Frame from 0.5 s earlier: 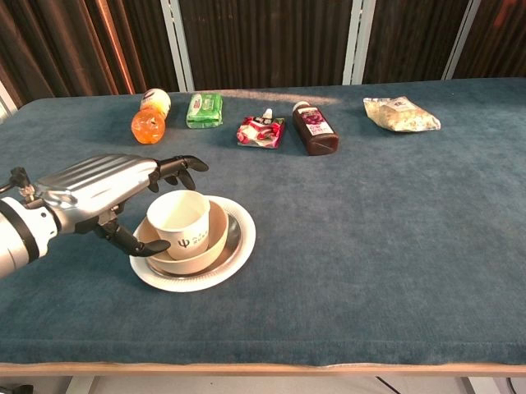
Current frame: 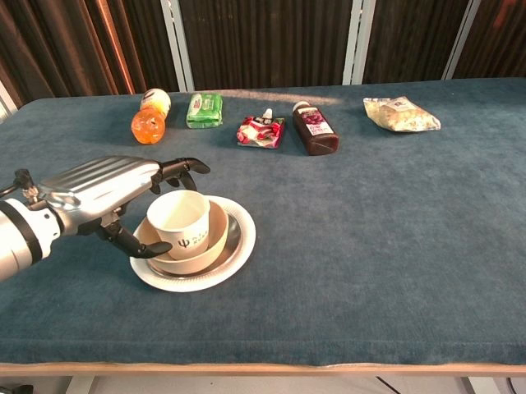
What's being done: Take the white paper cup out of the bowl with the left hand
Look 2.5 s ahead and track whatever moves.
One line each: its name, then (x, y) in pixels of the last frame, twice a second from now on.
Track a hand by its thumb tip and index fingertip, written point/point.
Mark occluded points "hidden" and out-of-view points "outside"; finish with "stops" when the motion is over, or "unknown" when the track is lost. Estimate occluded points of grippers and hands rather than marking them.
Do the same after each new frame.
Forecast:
white paper cup: (181, 227) (180, 236) (136, 185) (59, 190) (51, 214) (53, 217)
five-fingered robot hand: (172, 245)/(210, 171) (182, 245)/(204, 205) (138, 195)/(159, 150) (61, 199)/(81, 154) (48, 230)/(73, 170) (44, 237)/(72, 158)

